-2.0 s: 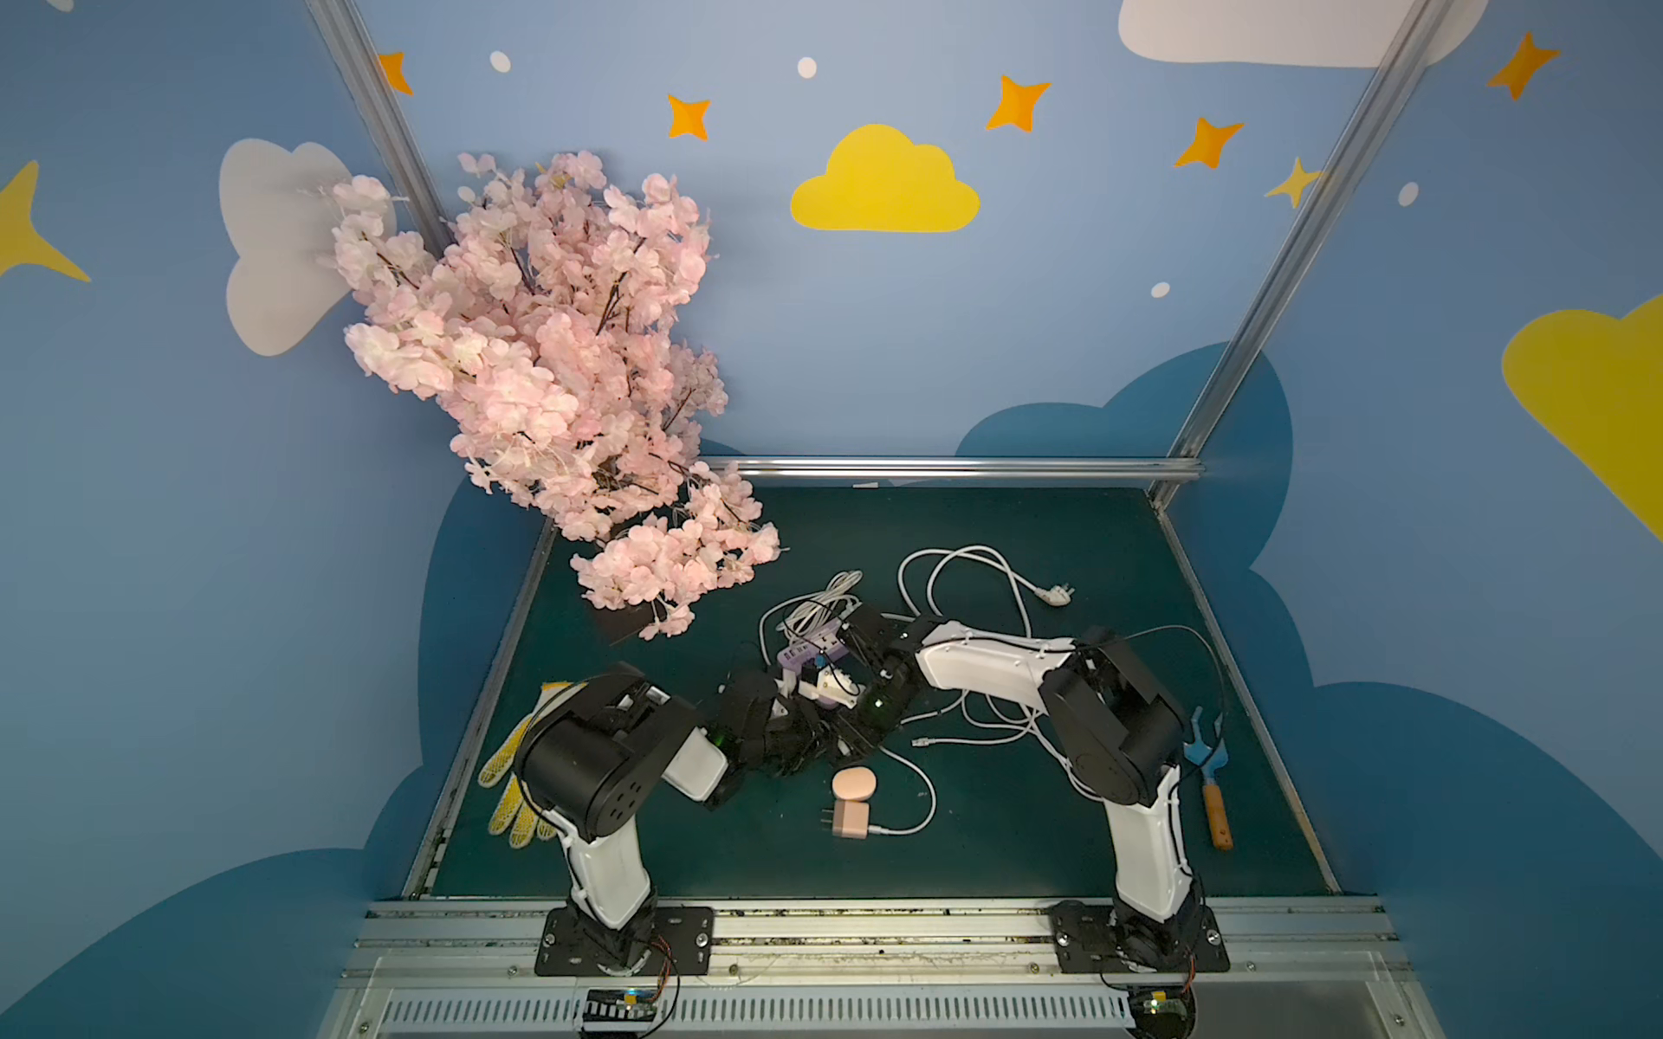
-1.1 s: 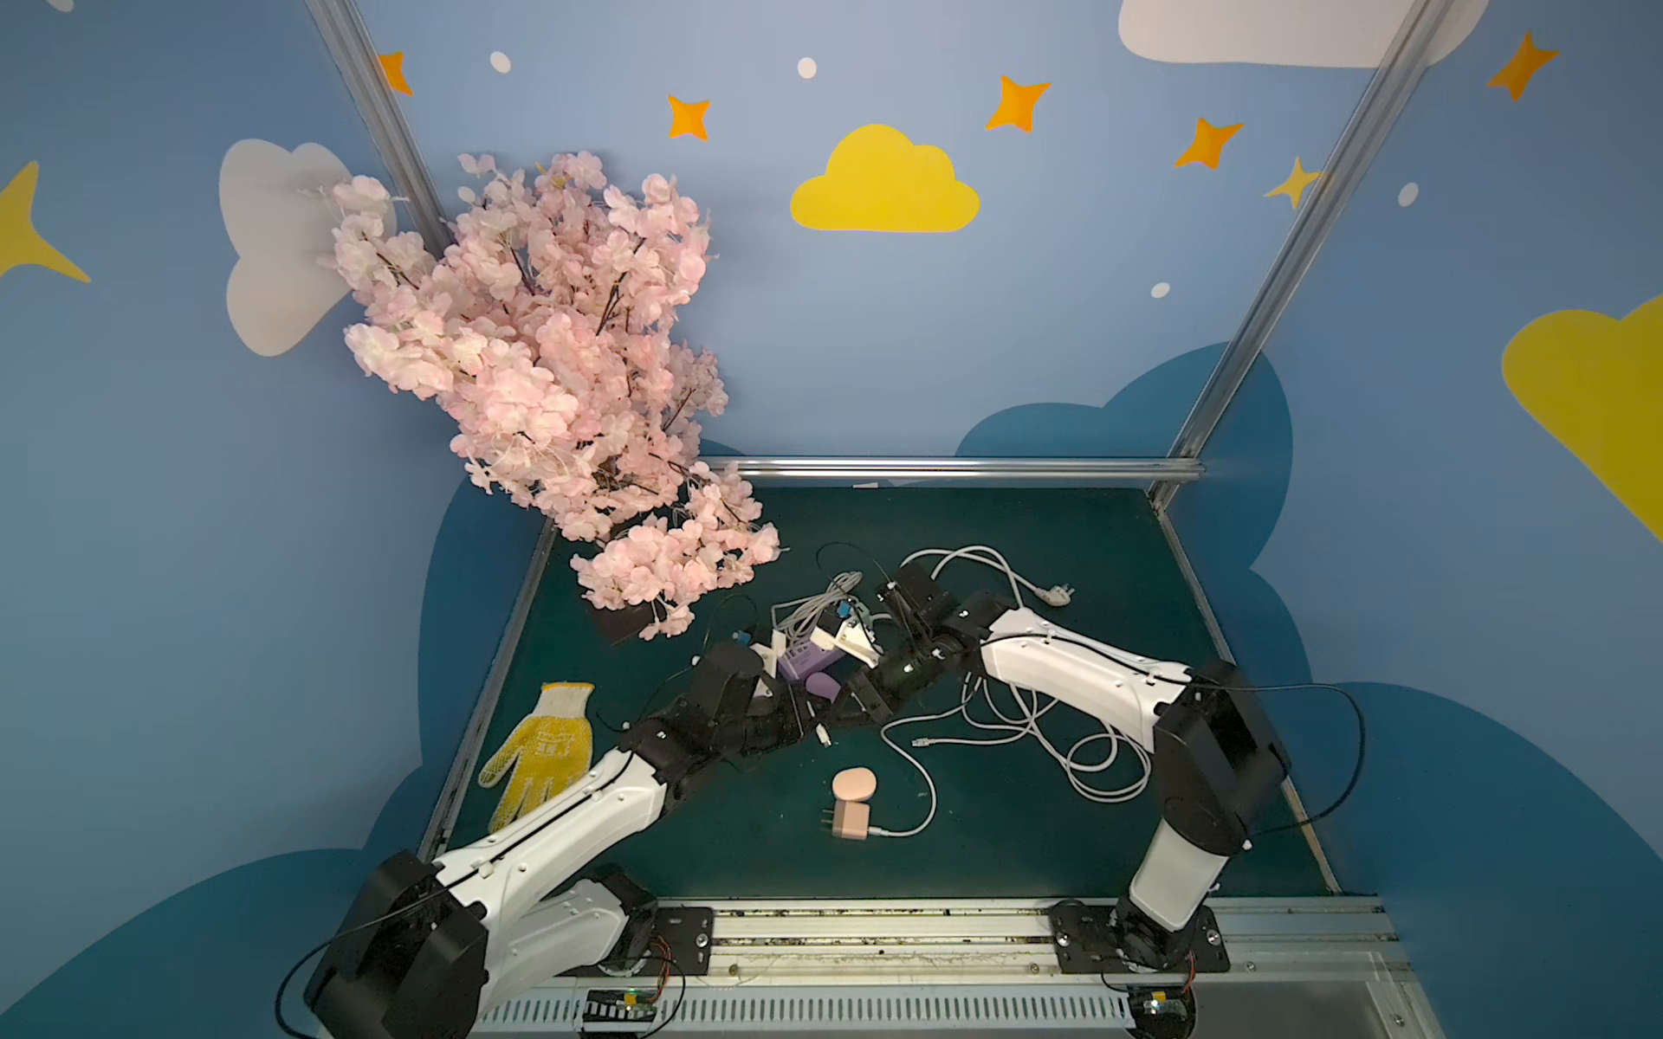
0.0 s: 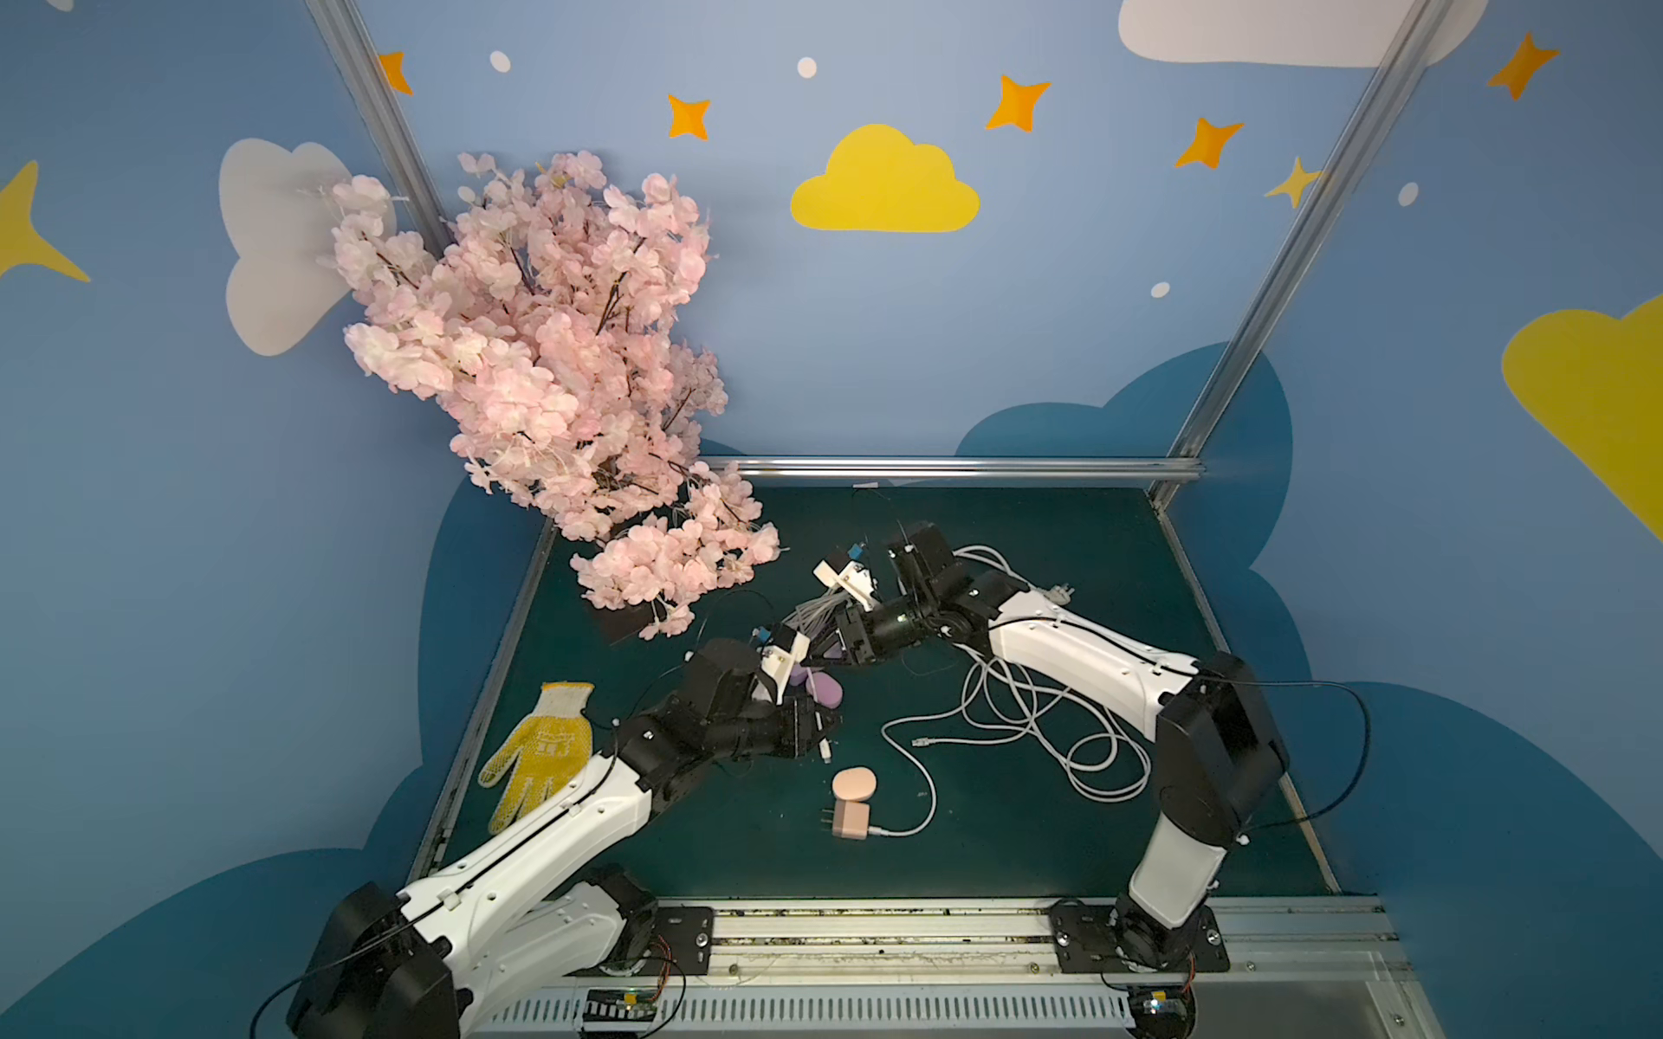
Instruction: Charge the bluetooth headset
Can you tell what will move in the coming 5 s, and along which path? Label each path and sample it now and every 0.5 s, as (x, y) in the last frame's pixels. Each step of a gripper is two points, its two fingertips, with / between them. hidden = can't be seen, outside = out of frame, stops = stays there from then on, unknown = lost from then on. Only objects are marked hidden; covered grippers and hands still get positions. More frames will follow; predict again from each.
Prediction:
left gripper: (831, 740)/(831, 714) (829, 740)/(829, 712) (839, 740)/(839, 709) (829, 741)/(829, 713) (831, 720)/(829, 694) (816, 700)/(813, 678) (818, 718)/(822, 699) (818, 732)/(825, 715) (809, 732)/(817, 717) (801, 731)/(809, 715) (795, 728)/(802, 713)
right gripper: (808, 657)/(816, 668) (808, 668)/(816, 678) (803, 652)/(811, 662) (810, 614)/(813, 624) (808, 605)/(811, 616) (814, 613)/(817, 623) (838, 623)/(843, 635) (831, 645)/(839, 656) (815, 680)/(825, 691) (808, 696)/(818, 707) (806, 693)/(816, 703)

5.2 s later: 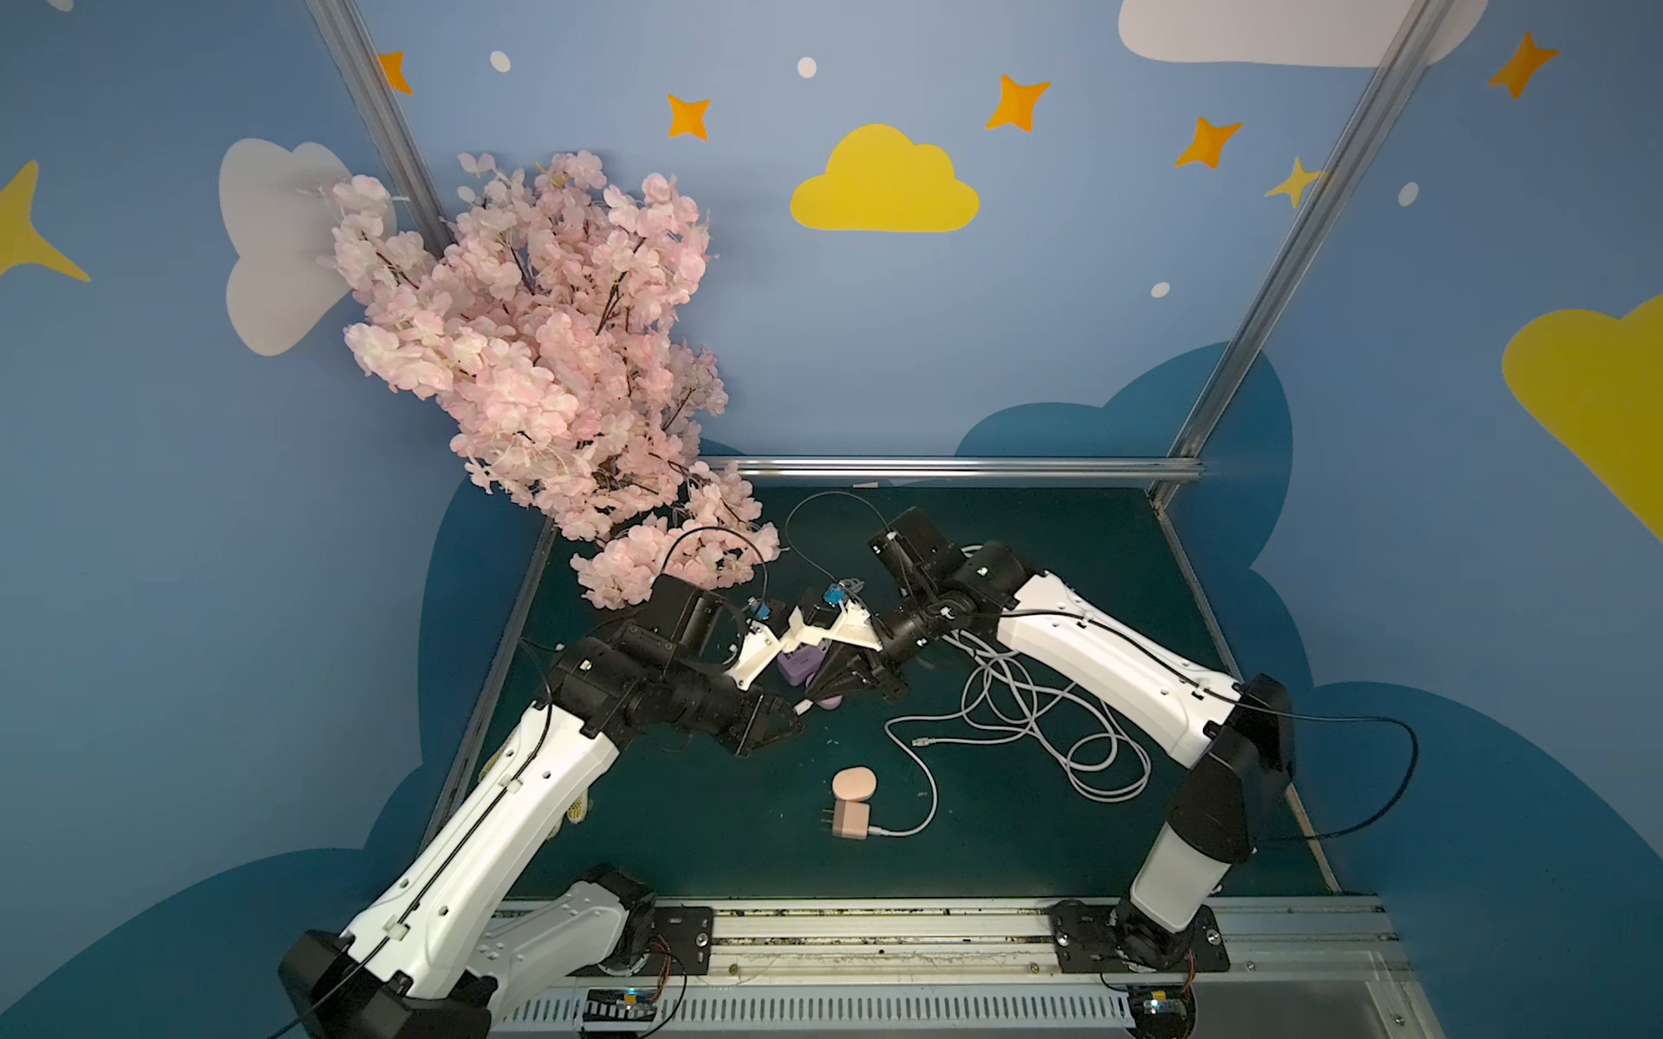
left gripper: (793, 727)/(800, 712) (786, 726)/(793, 711) (785, 722)/(790, 709) (784, 727)/(790, 712) (791, 751)/(799, 730) (835, 777)/(842, 753) (834, 763)/(841, 738) (829, 757)/(838, 731) (825, 764)/(836, 737) (821, 771)/(834, 743) (831, 776)/(849, 753)
right gripper: (806, 691)/(816, 701) (801, 696)/(815, 712) (797, 697)/(812, 712) (804, 699)/(814, 709) (858, 689)/(866, 700) (933, 692)/(944, 703) (909, 686)/(919, 696) (884, 704)/(894, 714) (872, 735)/(882, 744) (860, 766)/(870, 774) (878, 756)/(888, 764)

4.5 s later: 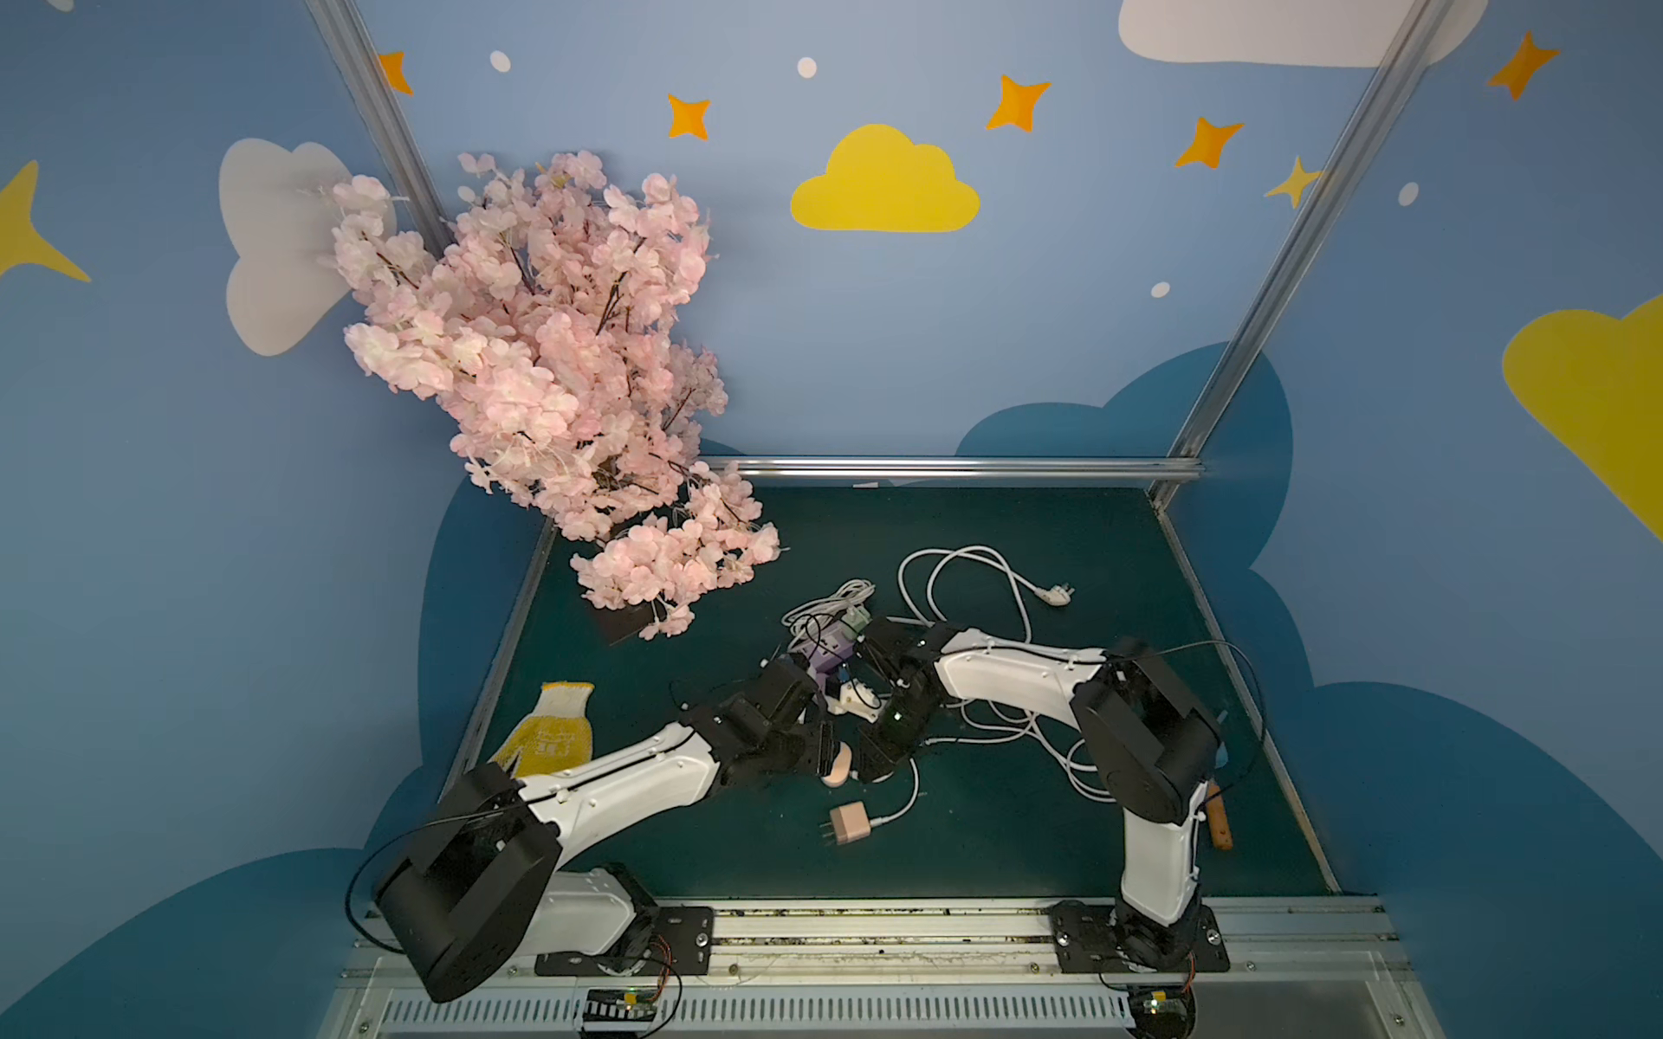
pink earbud case: (837, 764) (842, 766) (847, 769) (847, 771) (849, 768) (852, 761) hidden (860, 767) (876, 797) stops
left gripper: (821, 771)/(834, 743) (831, 776)/(849, 753) (841, 782)/(864, 763) (839, 784)/(865, 766) (840, 794)/(866, 777) (847, 819)/(870, 796) (842, 818)/(873, 803) (822, 791)/(850, 781) (826, 774)/(852, 766) (845, 790)/(880, 784) (859, 802)/(902, 796)
right gripper: (860, 766)/(870, 774) (878, 756)/(888, 764) (895, 746)/(906, 754) (896, 745)/(906, 753) (876, 728)/(886, 737) (846, 703)/(857, 713) (847, 704)/(857, 714) (865, 727)/(876, 735) (878, 753)/(889, 761) (900, 710)/(909, 719) (918, 676)/(926, 686)

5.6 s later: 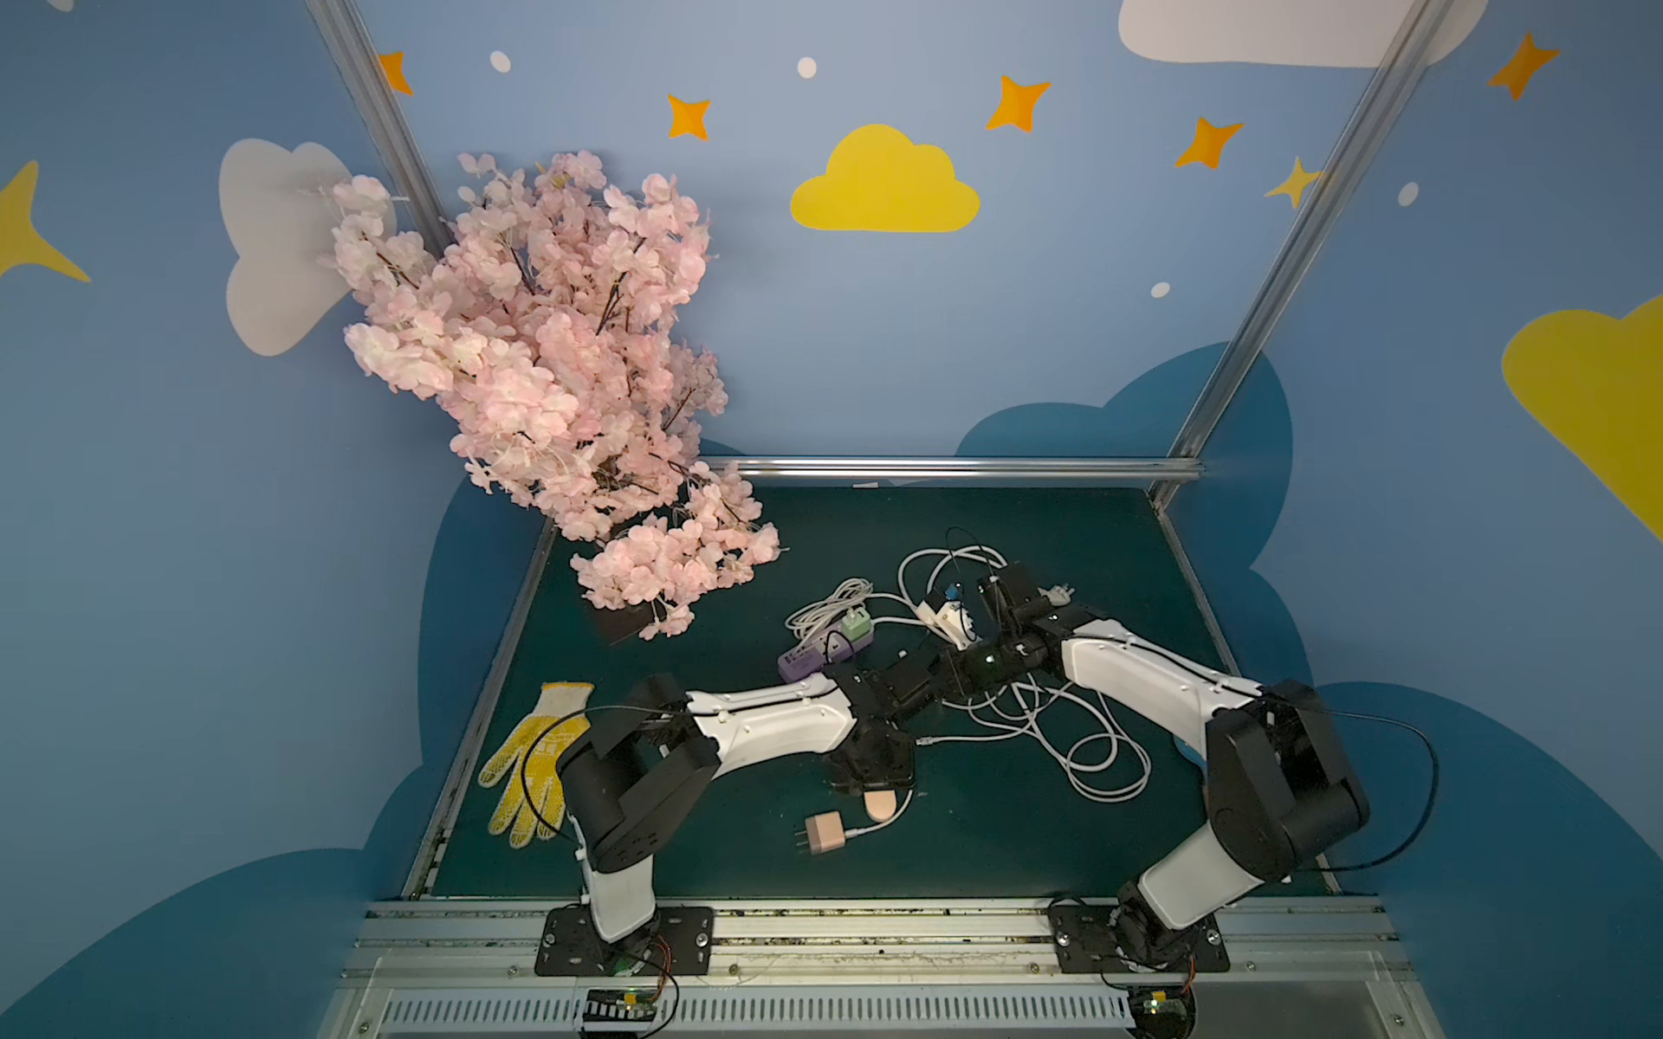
pink earbud case: (878, 800) (883, 803) (880, 808) (878, 810) (857, 773) (811, 741) (805, 730) stops
left gripper: (855, 795)/(904, 790) (857, 792)/(907, 787) (859, 800)/(902, 798) (860, 805)/(899, 805) (841, 776)/(874, 768) (816, 752)/(822, 731) (815, 741)/(815, 720) stops
right gripper: (925, 678)/(933, 688) (925, 678)/(933, 688) (925, 678)/(933, 688) (925, 678)/(933, 688) (915, 676)/(922, 686) (877, 686)/(885, 696) (857, 699)/(866, 709) (844, 712)/(855, 722) stops

